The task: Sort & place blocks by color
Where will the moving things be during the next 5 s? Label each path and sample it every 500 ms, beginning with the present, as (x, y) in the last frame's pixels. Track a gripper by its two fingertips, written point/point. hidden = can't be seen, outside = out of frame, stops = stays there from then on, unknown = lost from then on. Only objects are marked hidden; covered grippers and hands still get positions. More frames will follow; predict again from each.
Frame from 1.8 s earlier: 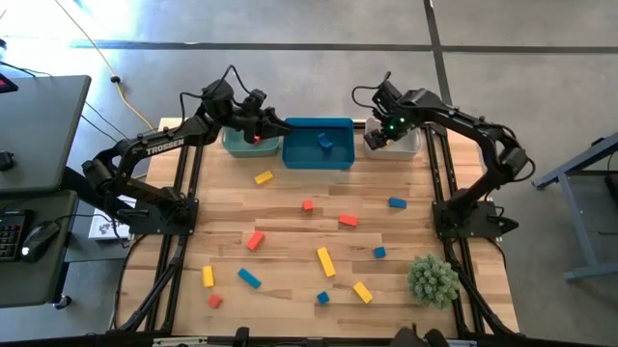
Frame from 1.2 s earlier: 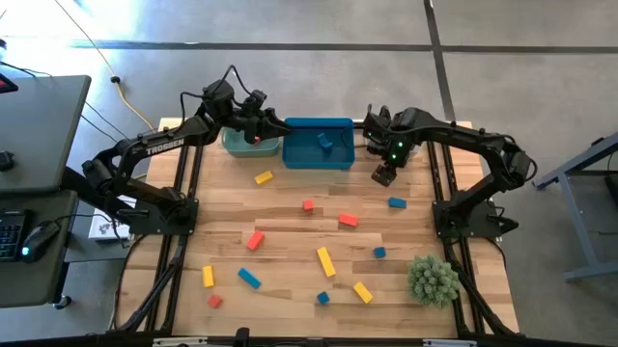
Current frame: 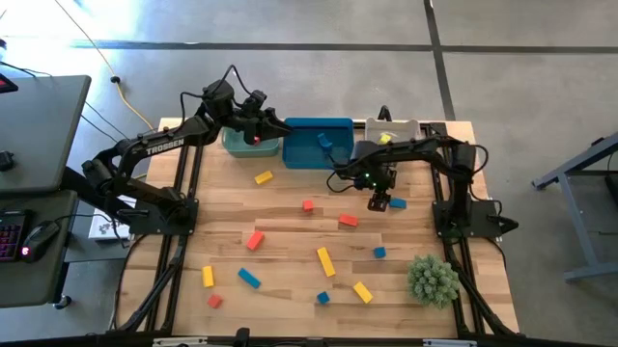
short blue block: (397, 202) (397, 202) (397, 203) (398, 205) (398, 206) (387, 204) (355, 179) (334, 146) (331, 140) (334, 146) (336, 149)
robot's left gripper: (294, 129)/(290, 133) (294, 129)/(290, 133) (294, 129)/(290, 133) (294, 129)/(290, 133) (294, 129)/(290, 133) (294, 129)/(290, 134) (293, 135)/(291, 140) (290, 124)/(291, 128) (287, 125)/(290, 128) (285, 128)/(289, 131) (281, 157)/(287, 159)
robot's right gripper: (391, 201)/(393, 190) (400, 206)/(402, 195) (391, 210)/(393, 198) (396, 212)/(398, 201) (395, 210)/(396, 205) (386, 210)/(389, 205) (346, 187)/(350, 182) (318, 138)/(321, 133) (316, 133)/(319, 128) (330, 151)/(333, 146) (334, 149)/(338, 142)

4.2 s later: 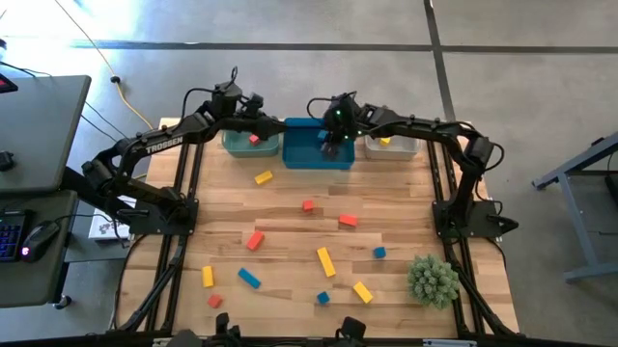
robot's left gripper: (286, 125)/(289, 128) (284, 136)/(288, 138) (274, 173)/(281, 176) (269, 200)/(277, 205) (256, 220)/(265, 225) (250, 226)/(260, 232) (247, 235)/(257, 241) (250, 237)/(260, 243) (249, 240)/(259, 246) (256, 240)/(261, 244) (266, 194)/(271, 197)
robot's right gripper: (322, 142)/(324, 137) (333, 150)/(336, 146) (333, 149)/(338, 140) (333, 144)/(338, 135) (332, 141)/(338, 132) (330, 155)/(335, 146) (329, 158)/(335, 149) (331, 159)/(336, 150) (331, 159)/(336, 150) (331, 159)/(336, 150) (333, 154)/(338, 145)

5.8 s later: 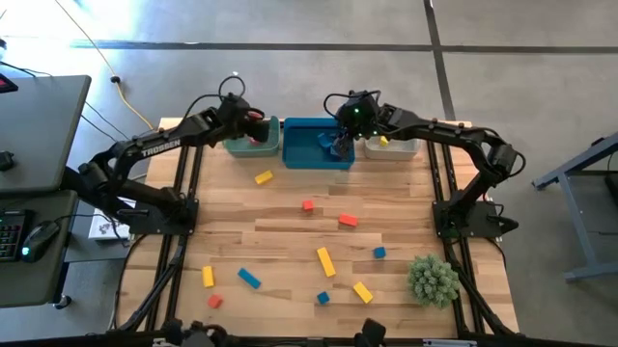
red rectangular block: (253, 119) hidden hidden hidden (249, 135) stops
robot's left gripper: (251, 122)/(257, 124) (248, 131)/(254, 132) (245, 134)/(252, 136) (246, 135)/(254, 138) (249, 124)/(257, 129) (250, 116)/(258, 122) (254, 122)/(262, 129) (258, 128)/(265, 135) (258, 130)/(266, 137) stops
robot's right gripper: (330, 135)/(336, 125) (328, 136)/(335, 128) (323, 150)/(330, 143) (314, 165)/(322, 158) (306, 173)/(314, 166) (323, 187)/(334, 182) (336, 230)/(348, 225) (348, 269)/(359, 262) (355, 285)/(365, 277) (356, 294)/(366, 285) (356, 300)/(366, 291)

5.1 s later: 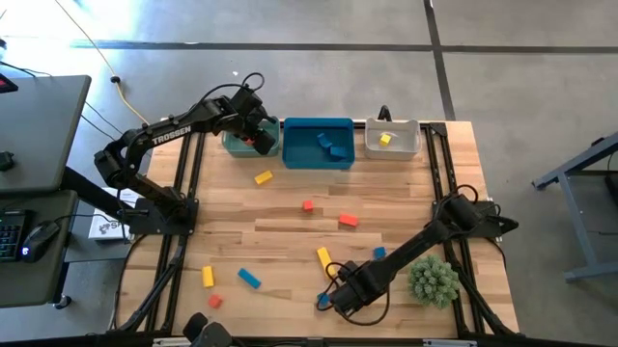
short yellow block: hidden hidden hidden hidden (385, 136) hidden hidden hidden hidden (403, 140) (403, 140)
robot's left gripper: (260, 133)/(268, 140) (258, 135)/(265, 143) (255, 138)/(262, 147) (255, 139)/(261, 147) (255, 139)/(261, 147) (250, 137)/(258, 144) (250, 142)/(260, 148) (257, 161)/(265, 171) (256, 193)/(258, 207) (245, 228)/(240, 242) (245, 248)/(237, 262)
robot's right gripper: (356, 301)/(366, 293) (355, 294)/(360, 290) (339, 246)/(345, 243) (349, 176)/(354, 172) (377, 127)/(382, 123) (391, 133)/(395, 129) (395, 141)/(401, 136) (395, 135)/(403, 127) (395, 121)/(405, 114) (383, 134)/(393, 128) (369, 150)/(378, 143)

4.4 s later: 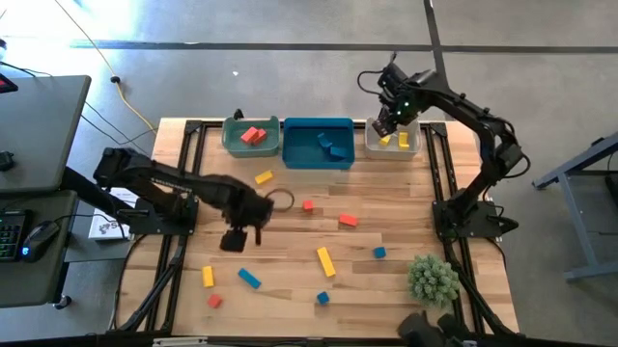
long blue block: (249, 279) (249, 279) (249, 279) hidden hidden hidden hidden (290, 187) (301, 144) (299, 138) (298, 143)
robot's left gripper: (247, 222)/(243, 237) (245, 244)/(238, 258) (248, 260)/(240, 275) (249, 265)/(241, 279) (248, 267)/(242, 277) (249, 268)/(247, 272) (268, 233)/(267, 238) (286, 187)/(286, 191) (297, 144)/(299, 148) (295, 143)/(298, 146) (293, 149)/(296, 152)
robot's right gripper: (386, 131)/(396, 124) (371, 147)/(381, 140) (364, 158)/(374, 150) (360, 165)/(370, 157) (359, 168)/(368, 160) (360, 166)/(369, 157) (361, 160)/(370, 151) (360, 145)/(369, 136) (357, 134)/(366, 125) (354, 129)/(363, 121) (343, 143)/(353, 138)

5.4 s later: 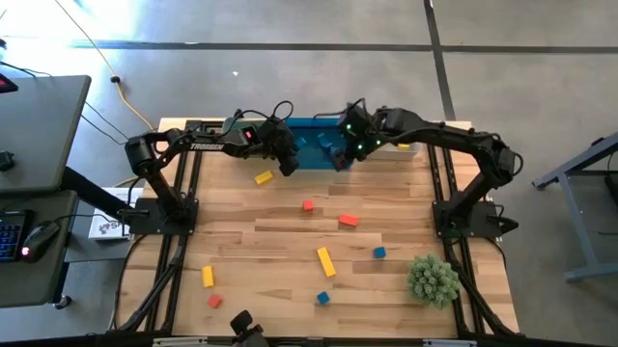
long yellow block: (326, 261) (326, 261) (326, 261) (326, 261) (326, 261) (326, 261) (327, 261) (329, 254) (334, 215) (351, 175) (367, 136)
robot's left gripper: (291, 149)/(295, 154) (291, 145)/(296, 153) (282, 141)/(287, 150) (278, 142)/(282, 151) stops
robot's right gripper: (334, 164)/(344, 159) (327, 194)/(338, 189) (322, 225)/(334, 219) (321, 250)/(332, 245) (319, 262)/(331, 258) (320, 263)/(332, 259) (326, 259)/(332, 258) (325, 250)/(330, 248) (330, 216)/(334, 212) (347, 177)/(350, 172) (362, 139)/(365, 134)

